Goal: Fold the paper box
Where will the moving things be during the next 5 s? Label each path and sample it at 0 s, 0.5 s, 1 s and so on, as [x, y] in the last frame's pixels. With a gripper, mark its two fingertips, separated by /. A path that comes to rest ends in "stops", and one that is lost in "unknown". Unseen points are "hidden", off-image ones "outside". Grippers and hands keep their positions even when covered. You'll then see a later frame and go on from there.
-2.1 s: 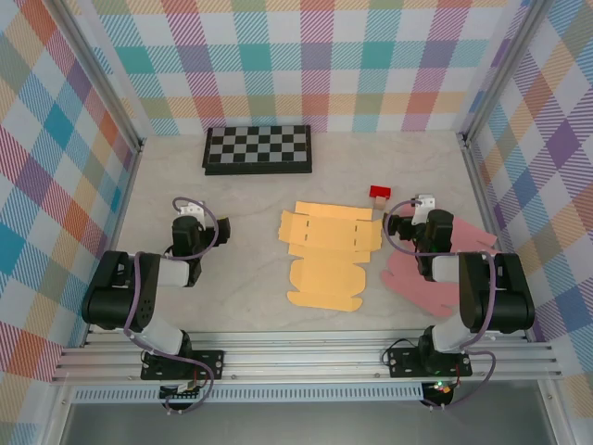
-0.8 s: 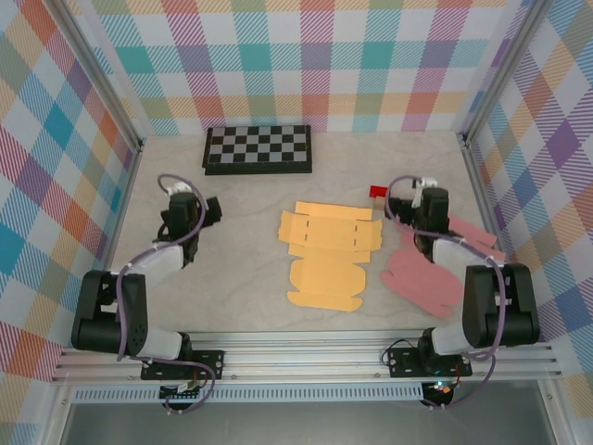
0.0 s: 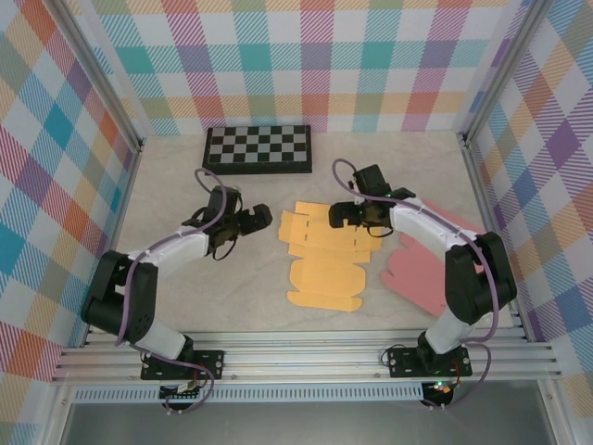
yellow paper box: [329, 253] [327, 254] [318, 261] [319, 259] [308, 248] [306, 252] [303, 263] [297, 265] [300, 262] stops
robot's left gripper: [240, 226]/[267, 216] [253, 226]/[278, 218] [258, 233]/[278, 228] [269, 239]/[269, 239] [267, 215]/[268, 215] [277, 218]/[278, 218] [276, 222]/[276, 222] [273, 219]/[274, 219] stops
robot's right gripper: [335, 219]/[365, 217] [318, 246]/[346, 238] [298, 242]/[324, 234] [302, 227]/[328, 212] [312, 213]/[327, 187] [313, 204]/[315, 181] [317, 215]/[318, 199] [332, 222]/[334, 206] [330, 222]/[331, 204] [325, 225]/[325, 211] [327, 224]/[327, 216]

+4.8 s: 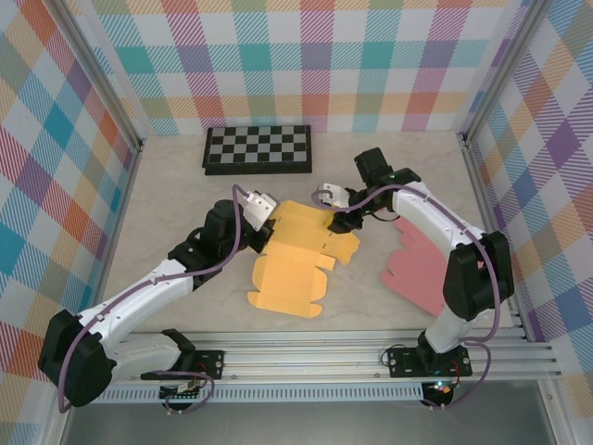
yellow paper box: [300, 258] [300, 257] [306, 250] [310, 243] [309, 242] [312, 252] [314, 253] [310, 251] [309, 249] [310, 256] [307, 256]
robot's left gripper: [273, 215]/[273, 216] [270, 213]/[273, 215] [246, 186]/[259, 184] [274, 199]/[290, 192] [278, 203]/[292, 197] [274, 205]/[293, 199] [278, 206]/[294, 202] [290, 211]/[306, 202] [292, 211]/[304, 205] [290, 215]/[307, 205] [290, 218]/[303, 208]
robot's right gripper: [326, 226]/[326, 217] [328, 219]/[328, 219] [337, 211]/[337, 211] [335, 209]/[335, 209] [336, 211]/[336, 211] [335, 215]/[335, 215] [336, 212]/[336, 212] [334, 211]/[334, 211] [333, 215]/[333, 215] [331, 220]/[331, 219] [329, 221]/[329, 220]

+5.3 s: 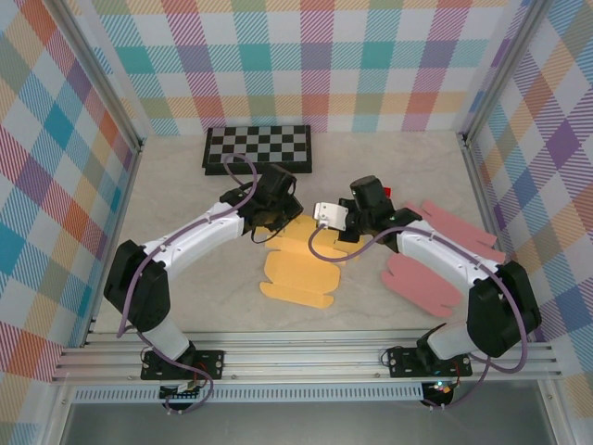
robot's left gripper: [291, 216]/[297, 210] [290, 213]/[291, 211] [274, 224]/[290, 211] [265, 247]/[281, 244] [270, 239]/[290, 240] [273, 247]/[289, 248] [292, 241]/[305, 241] [297, 246]/[309, 244] [298, 255]/[314, 248] [280, 245]/[300, 237] [233, 222]/[254, 221]

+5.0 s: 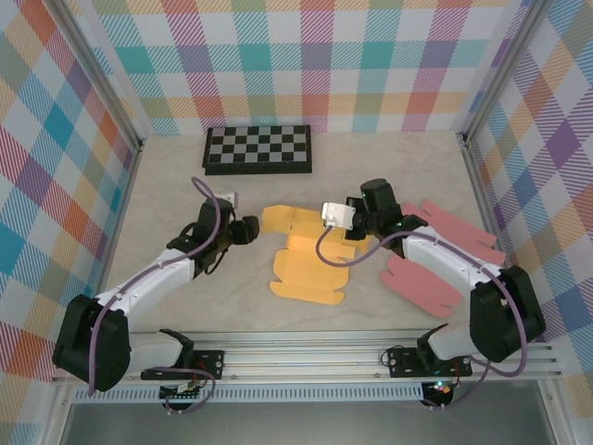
yellow paper box: [312, 252] [315, 254] [317, 256] [318, 260] [319, 260] [325, 265] stops
robot's left gripper: [233, 223]/[254, 222] [234, 217]/[252, 221] [251, 221]/[266, 228] [257, 221]/[272, 230] [275, 232]/[288, 244] [284, 234]/[297, 247] [286, 244]/[299, 256] [265, 237]/[282, 247] [254, 256]/[272, 261] [275, 245]/[291, 250] [289, 245]/[305, 251]
robot's right gripper: [336, 215]/[336, 215] [335, 219]/[335, 219] [334, 218]/[334, 218] [339, 221]/[339, 221] [338, 221]/[338, 221] [340, 225]/[340, 225] stops

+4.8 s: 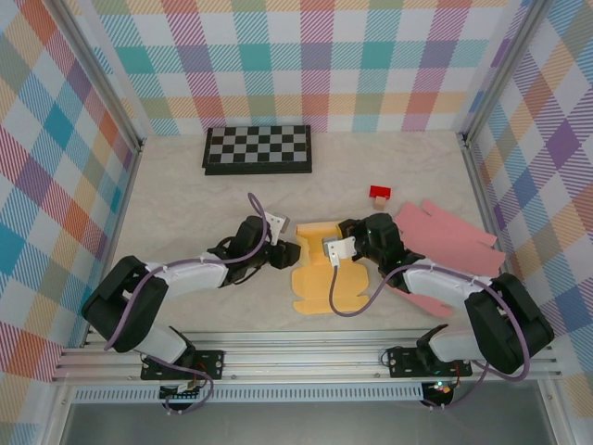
yellow paper box: [329, 265] [328, 264] [328, 263] [327, 265] [323, 265] [322, 263] [323, 263] [324, 262] [323, 261] [320, 260] [319, 256]
robot's left gripper: [284, 243]/[299, 249] [292, 243]/[308, 249] [293, 242]/[311, 248] [299, 240]/[308, 243] [297, 235]/[299, 236] [297, 234]/[299, 235] [298, 235]/[302, 237] [283, 242]/[298, 249] [283, 241]/[298, 246] [298, 228]/[300, 228] [285, 234]/[299, 238]
robot's right gripper: [338, 226]/[338, 226] [338, 227]/[338, 227] [338, 228]/[338, 228] [339, 232]/[339, 232] [343, 230]/[345, 220] [338, 214]/[349, 207] [338, 229]/[349, 225] [341, 227]/[352, 224] stops

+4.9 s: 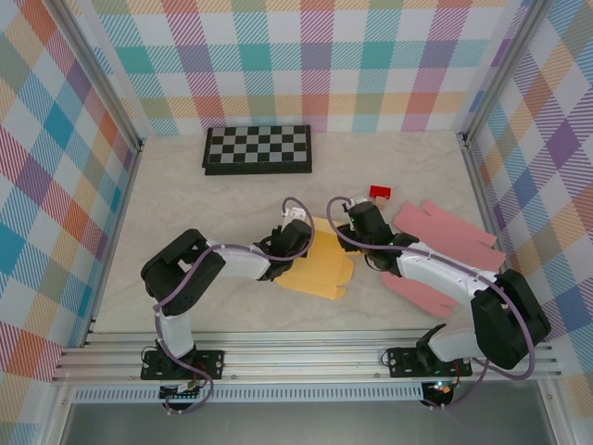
yellow paper box: [320, 256] [318, 255] [318, 255] [317, 255] [316, 254] [314, 253] [308, 249] [304, 249] [302, 248] [302, 246] [304, 242]
robot's left gripper: [289, 229]/[301, 231] [285, 224]/[301, 227] [280, 235]/[294, 239] [285, 236]/[299, 241] [290, 230]/[299, 233] [292, 229]/[293, 229] [279, 229]/[280, 229] [277, 231]/[279, 231] stops
robot's right gripper: [342, 230]/[353, 228] [342, 231]/[353, 228] [342, 231]/[353, 228] [342, 231]/[353, 228] [342, 232]/[353, 229] [340, 231]/[354, 227] [326, 214]/[343, 213] [316, 219]/[332, 222] [310, 222]/[324, 227] [323, 223]/[339, 227] [337, 226]/[342, 227]

